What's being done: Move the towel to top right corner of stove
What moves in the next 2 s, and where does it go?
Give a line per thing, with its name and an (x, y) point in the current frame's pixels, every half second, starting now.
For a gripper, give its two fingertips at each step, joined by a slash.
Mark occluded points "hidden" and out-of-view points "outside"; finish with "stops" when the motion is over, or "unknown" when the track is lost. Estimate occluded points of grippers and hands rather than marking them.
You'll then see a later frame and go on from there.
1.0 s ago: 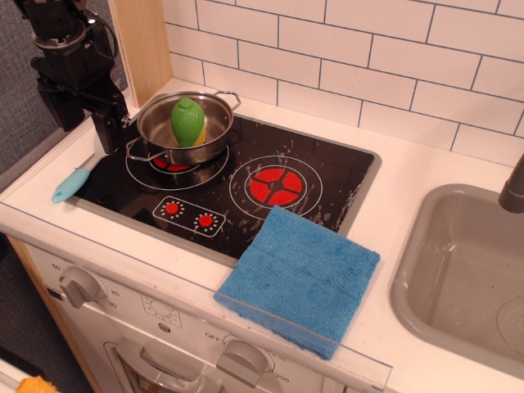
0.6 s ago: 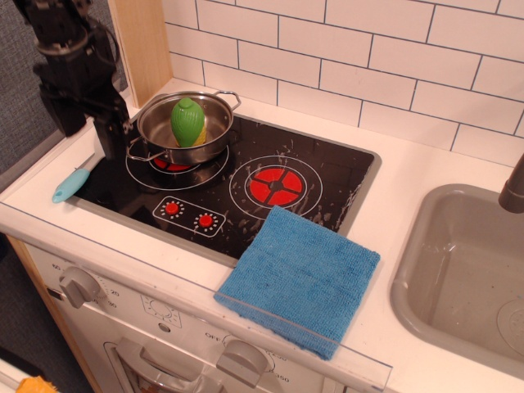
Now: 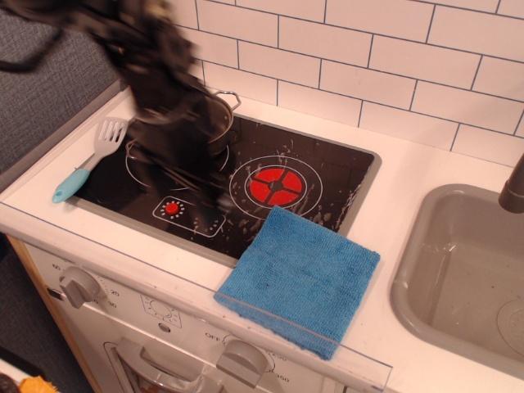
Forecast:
blue towel: (299, 279) (305, 281) (309, 282) (310, 237) (310, 193)
black robot gripper: (157, 196)/(202, 228) (254, 222)/(294, 263) (278, 228)/(318, 274) (282, 190)/(322, 229) (287, 152)/(326, 184)

